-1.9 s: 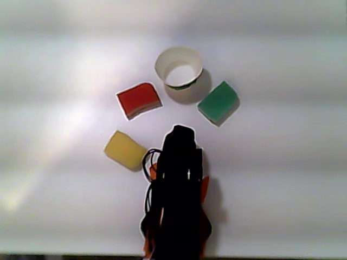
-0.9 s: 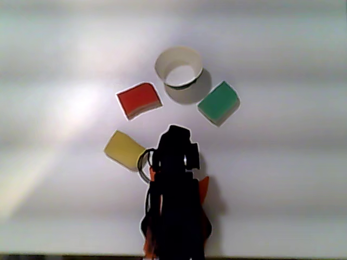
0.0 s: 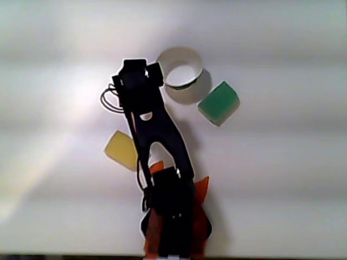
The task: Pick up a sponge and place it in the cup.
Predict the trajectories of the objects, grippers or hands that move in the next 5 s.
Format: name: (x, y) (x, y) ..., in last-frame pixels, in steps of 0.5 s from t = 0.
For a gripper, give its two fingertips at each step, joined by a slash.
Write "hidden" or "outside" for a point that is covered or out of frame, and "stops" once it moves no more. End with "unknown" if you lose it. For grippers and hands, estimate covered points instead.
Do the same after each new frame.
red sponge: hidden hidden hidden hidden (139, 101) (139, 100) (136, 93) (135, 86) (137, 79) (166, 50) (183, 43)
black robot gripper: (142, 86)/(143, 93) (139, 84)/(143, 98) (137, 82)/(143, 104) (136, 81)/(145, 108) (131, 83)/(140, 113) (134, 90)/(140, 112) (132, 84)/(137, 102) (131, 79)/(135, 94) (133, 72)/(137, 87) (160, 44)/(162, 58) (175, 36)/(176, 50)

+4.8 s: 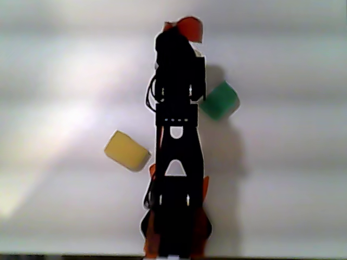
red sponge: (183, 34) (182, 56) (180, 67) stops
black robot gripper: (176, 28)/(177, 41) (175, 48)/(176, 63) (175, 61)/(176, 77) (177, 69)/(177, 86) (180, 83)/(179, 96) (179, 93)/(179, 101) (178, 119)/(178, 125) (180, 135)/(180, 140) (181, 136)/(180, 141) stops

